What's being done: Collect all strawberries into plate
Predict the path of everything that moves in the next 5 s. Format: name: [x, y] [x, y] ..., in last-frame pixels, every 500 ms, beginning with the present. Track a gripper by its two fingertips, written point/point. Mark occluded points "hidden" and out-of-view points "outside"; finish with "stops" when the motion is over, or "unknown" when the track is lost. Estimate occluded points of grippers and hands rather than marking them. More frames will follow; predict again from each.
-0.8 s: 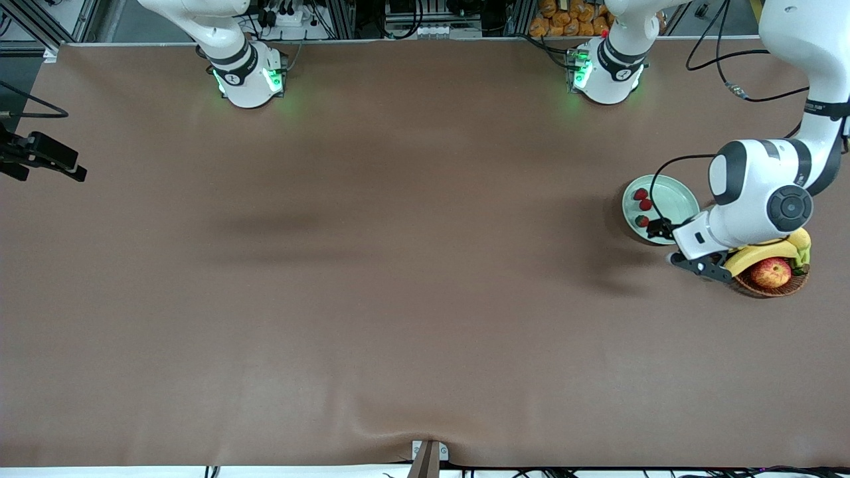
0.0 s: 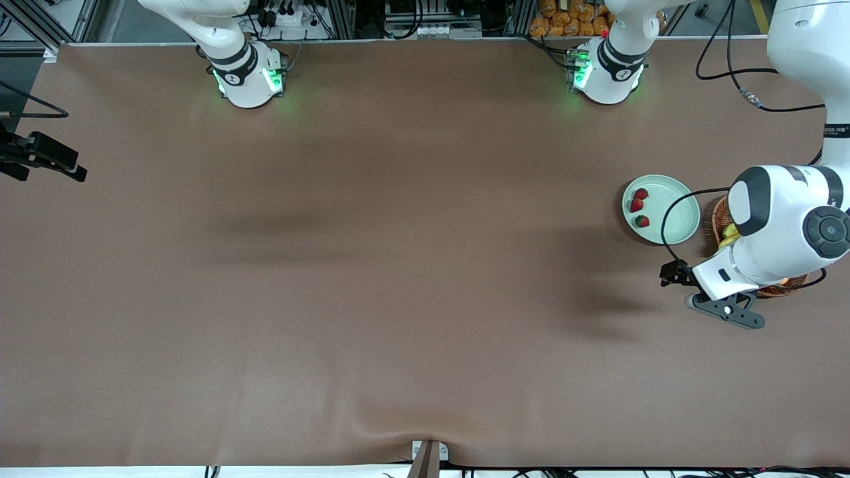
robot's left gripper: [665, 284]/[705, 298] [662, 293]/[704, 308] [668, 290]/[713, 304] [693, 257]/[746, 268] [718, 177]/[777, 186] [720, 154]/[781, 162] [713, 184]/[772, 192] [718, 184]/[777, 192] [722, 185]/[781, 193] stops

